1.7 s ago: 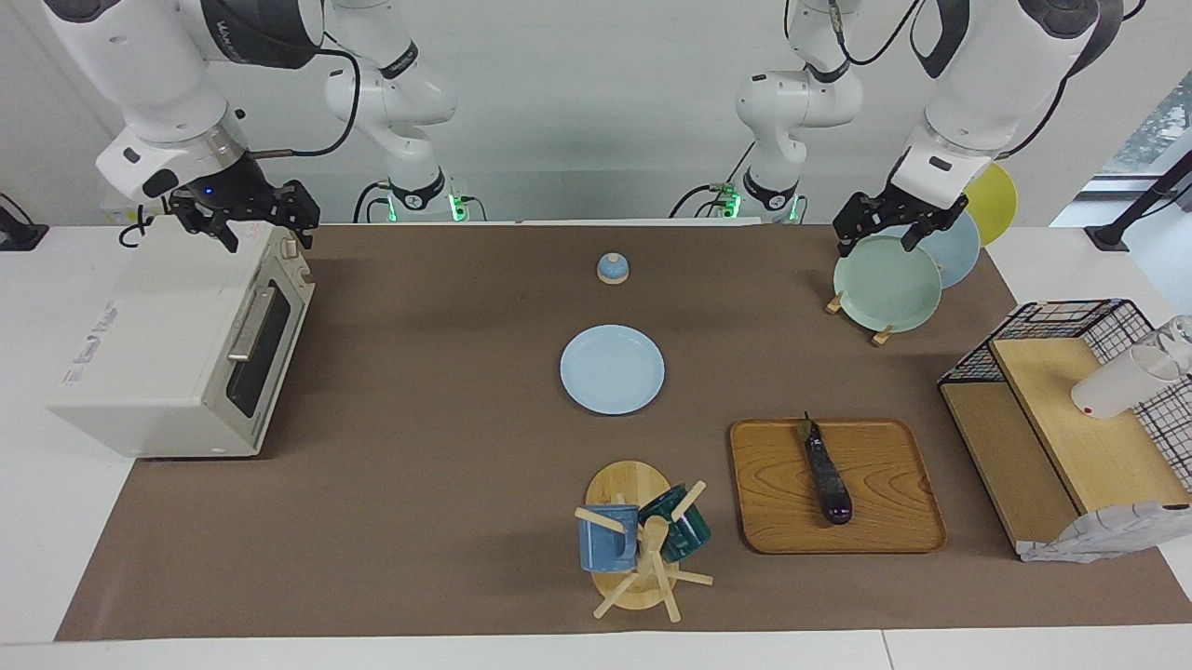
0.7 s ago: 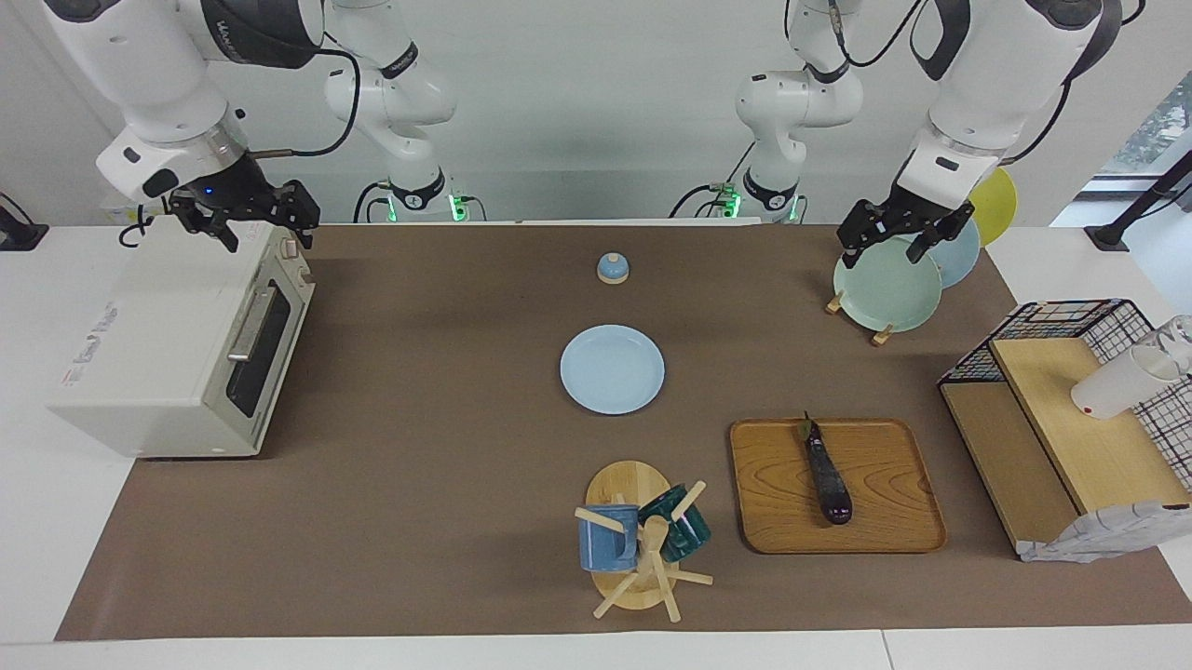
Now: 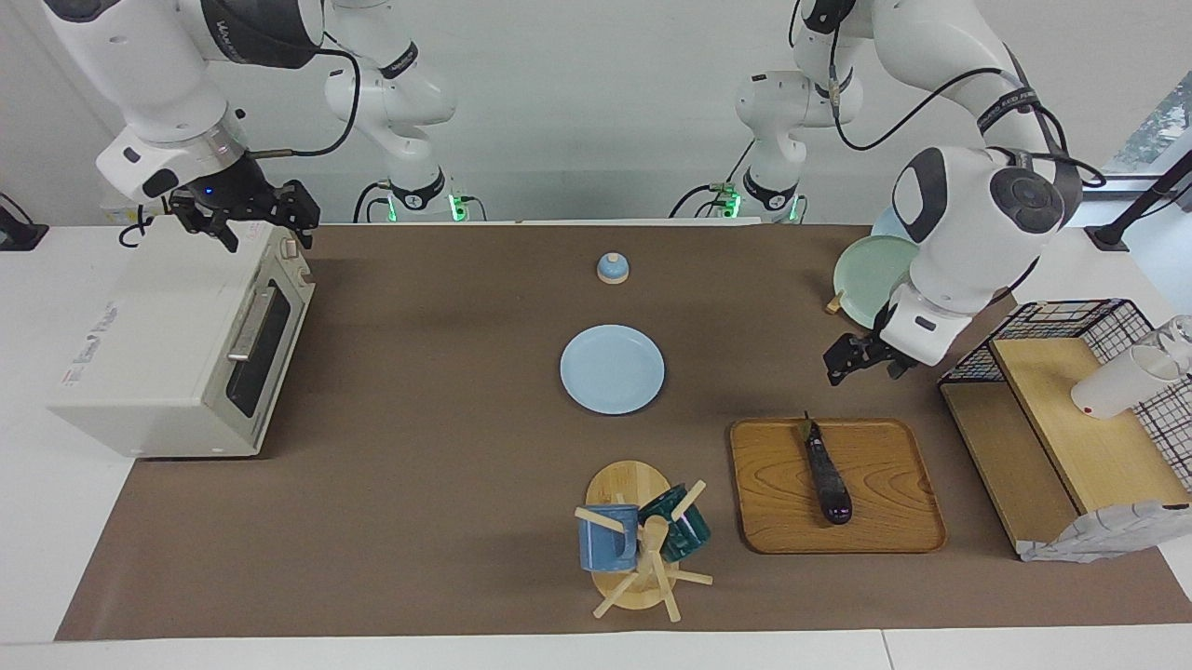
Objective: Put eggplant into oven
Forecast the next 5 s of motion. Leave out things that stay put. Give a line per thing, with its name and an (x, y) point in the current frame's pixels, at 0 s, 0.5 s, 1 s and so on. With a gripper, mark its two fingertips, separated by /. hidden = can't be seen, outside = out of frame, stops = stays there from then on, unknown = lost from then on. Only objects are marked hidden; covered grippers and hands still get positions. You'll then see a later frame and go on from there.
dark purple eggplant: (827, 475) (827, 475) (827, 475) (827, 475) (827, 475) (827, 472) (824, 454) (786, 385) (681, 342) (612, 338) (611, 347)
robot's left gripper: (838, 380)/(893, 372) (835, 435)/(890, 431) (832, 481)/(886, 480) (827, 491)/(882, 492) (806, 488)/(859, 492) (817, 491)/(850, 493) (819, 477)/(843, 478) (787, 401)/(812, 400) (662, 362)/(686, 362) (600, 360)/(621, 361) (601, 365)/(622, 366)

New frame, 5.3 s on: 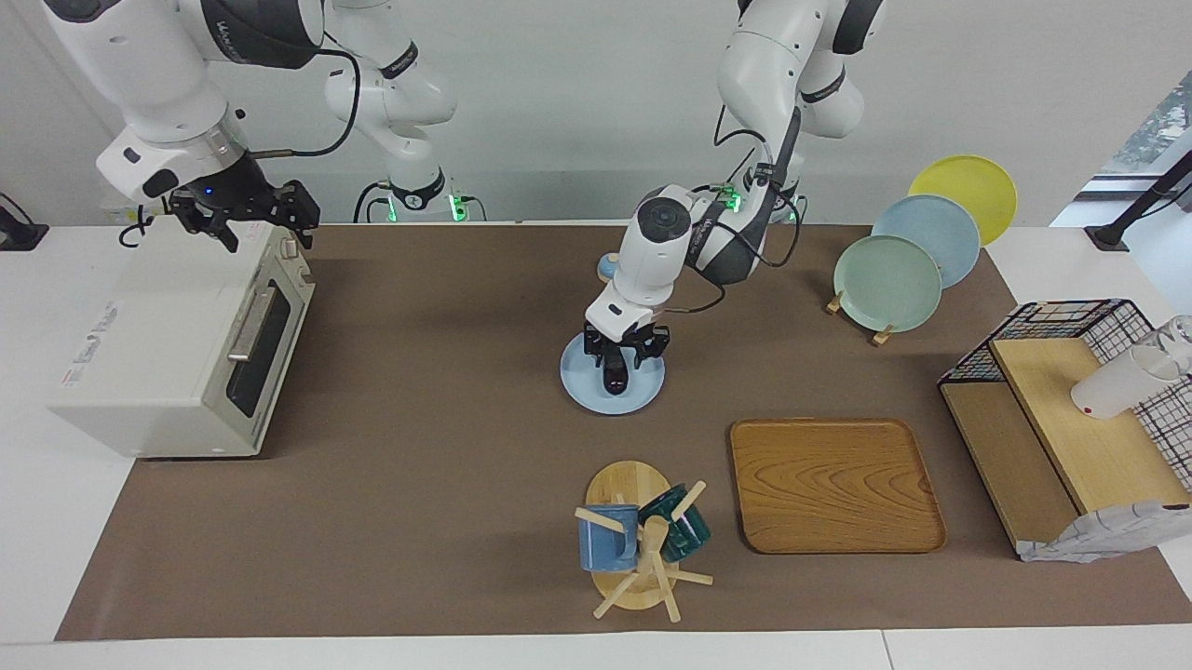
oven door with glass window: (263, 348) (263, 348) (263, 348) (263, 348) (263, 348) (263, 348) (263, 348) (263, 348) (263, 348) (270, 351) (290, 357)
robot's left gripper: (600, 368)/(635, 369) (673, 370)/(726, 363) (804, 336)/(861, 332) (867, 284)/(926, 282) (845, 260)/(903, 259) (842, 254)/(902, 255) (845, 263)/(906, 263) (846, 265)/(908, 265) (850, 266)/(911, 265) stops
robot's right gripper: (236, 247)/(305, 244) (236, 247)/(305, 244) (236, 247)/(305, 244) (233, 249)/(298, 248) (257, 301)/(269, 300) (258, 310)/(259, 310) (252, 306)/(252, 306) (256, 310)/(257, 310) (259, 312)/(260, 312) (275, 318)/(275, 318) (330, 347)/(330, 347)

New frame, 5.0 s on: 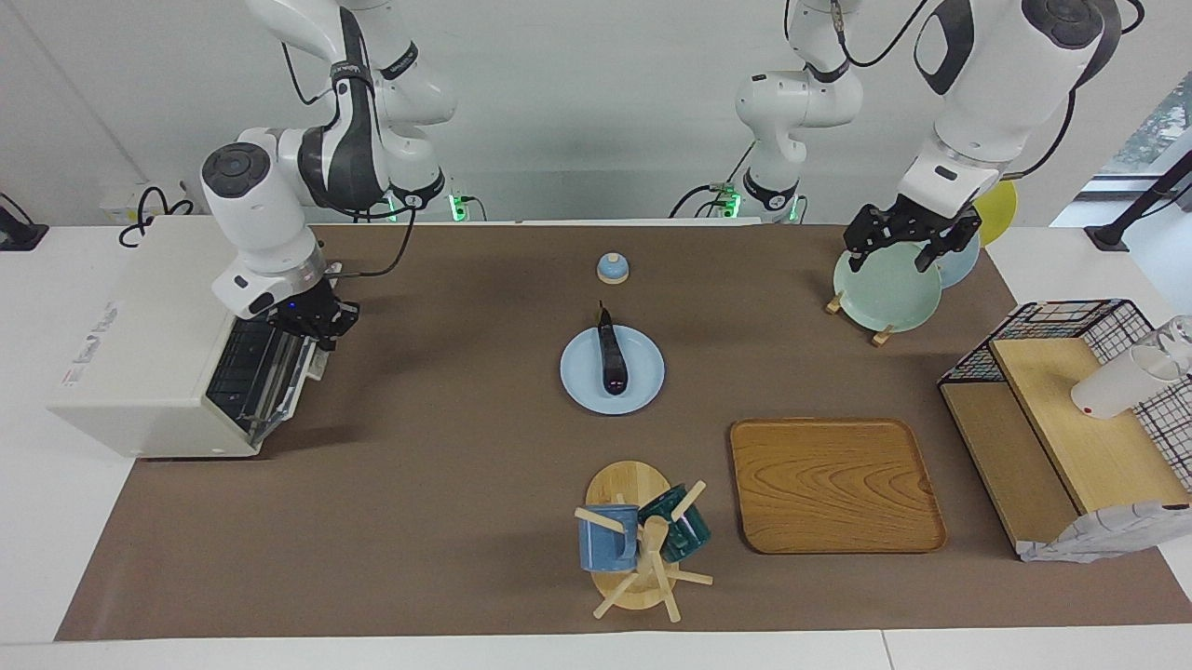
oven door with glass window: (290, 357) (312, 369) (322, 376) stops
robot's right gripper: (330, 347)/(330, 347) (358, 370)/(358, 370) (374, 386)/(374, 386) (395, 394)/(395, 394) (469, 374)/(470, 374) (596, 360)/(613, 362) (662, 353)/(684, 353) (644, 356)/(664, 356) stops

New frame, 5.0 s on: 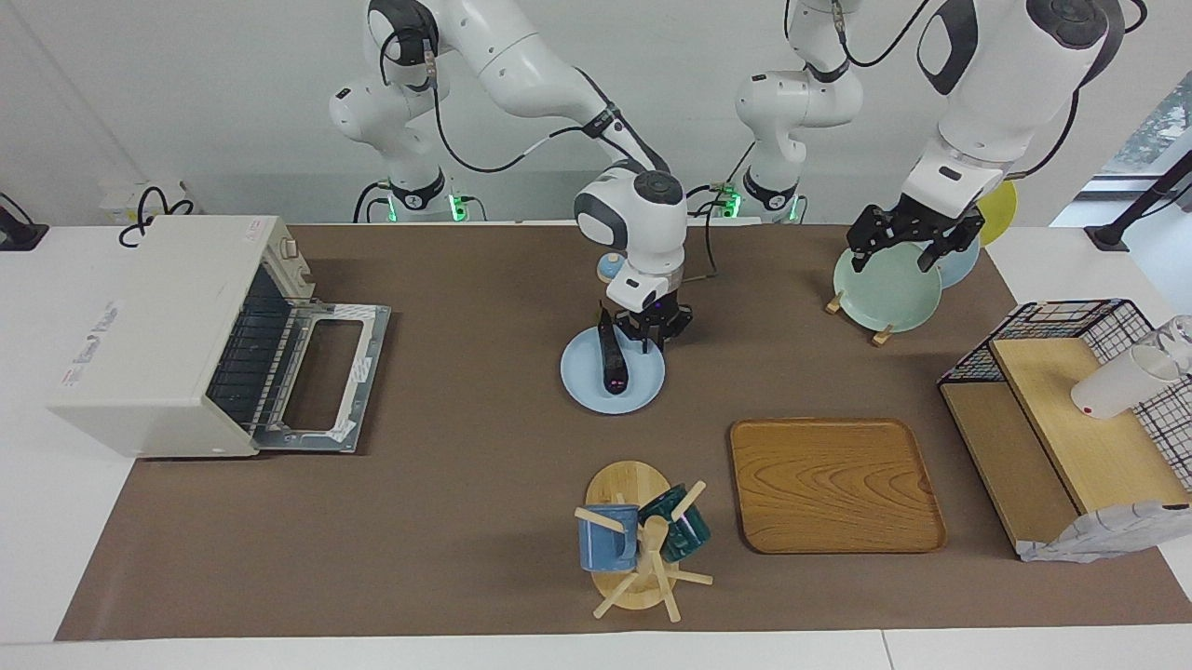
dark purple eggplant: (613, 354) (592, 348) (512, 350) (383, 351) (281, 345) (253, 349) (250, 352) (250, 352) (254, 351) stops
light blue plate: (613, 369) (590, 351) (516, 350) (389, 346) (294, 340) (269, 345) stops
robot's right gripper: (645, 353)/(660, 352) (636, 346)/(638, 346) (580, 347)/(582, 348) (430, 344)/(431, 344) (343, 324)/(345, 324) (316, 335)/(318, 335) (317, 336)/(318, 336) (313, 340)/(316, 339) (310, 339)/(324, 339) (349, 351)/(350, 351) (381, 381)/(382, 381)

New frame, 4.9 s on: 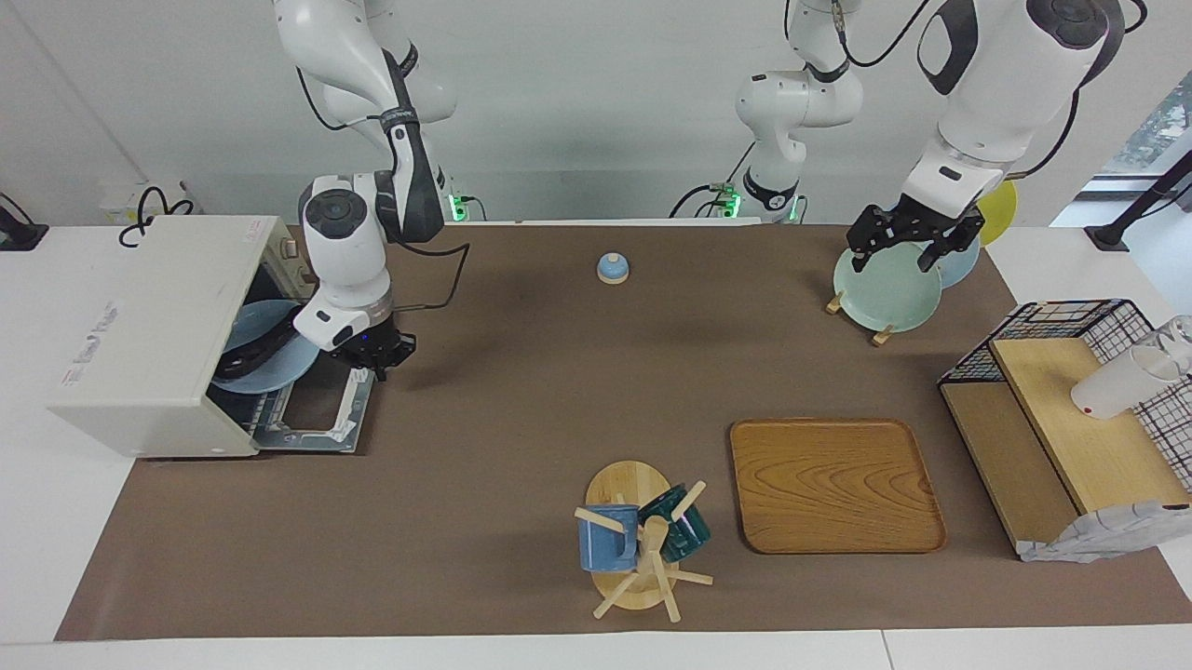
light blue plate: (266, 346) (266, 346) (266, 346) (266, 346) (266, 346) (266, 346) (258, 345) (240, 344) (230, 344) stops
oven door with glass window: (324, 378) (324, 378) (324, 378) (324, 378) (324, 378) (324, 378) (318, 373) (288, 359) (265, 349) stops
robot's right gripper: (380, 378)/(381, 378) (383, 387)/(383, 387) (380, 388)/(380, 388) (380, 388)/(380, 388) (379, 387)/(380, 387) (378, 385)/(378, 385) (372, 378)/(373, 378) (316, 350)/(316, 350) (256, 338)/(257, 338) (251, 326)/(251, 326) (242, 287)/(256, 286)

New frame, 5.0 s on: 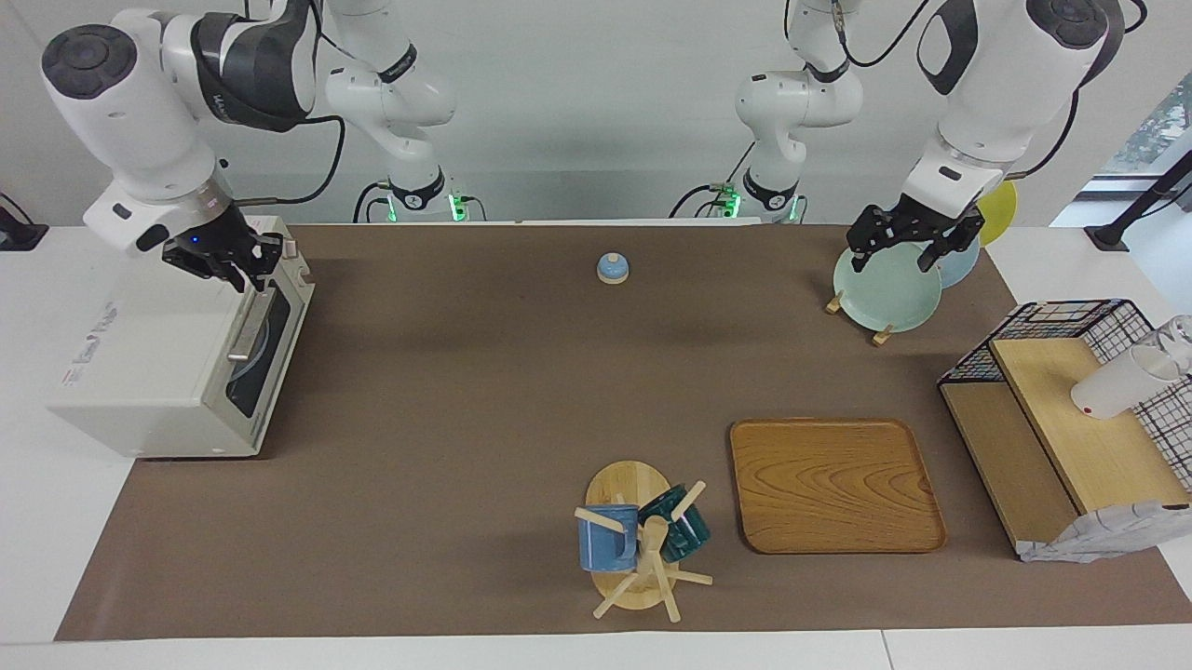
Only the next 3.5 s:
robot's right gripper: (242, 287)/(256, 286) (232, 282)/(291, 276) (233, 277)/(301, 269) (254, 263)/(324, 254) stops

